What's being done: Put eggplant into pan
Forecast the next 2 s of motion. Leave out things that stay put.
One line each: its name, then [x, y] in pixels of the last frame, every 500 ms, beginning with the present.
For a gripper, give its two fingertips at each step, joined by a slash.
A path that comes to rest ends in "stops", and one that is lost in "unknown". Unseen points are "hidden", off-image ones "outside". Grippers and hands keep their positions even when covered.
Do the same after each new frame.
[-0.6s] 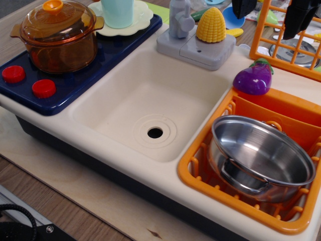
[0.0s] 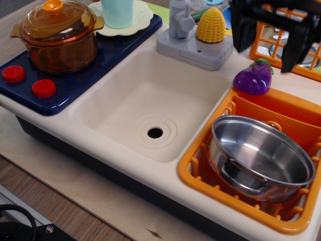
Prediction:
purple toy eggplant: [254, 78] [257, 79] [254, 80] [260, 96] [266, 112]
black gripper: [241, 50]/[286, 71] [239, 72]/[275, 91] [238, 80]/[269, 96] [240, 93]/[280, 114] [242, 105]/[291, 132]

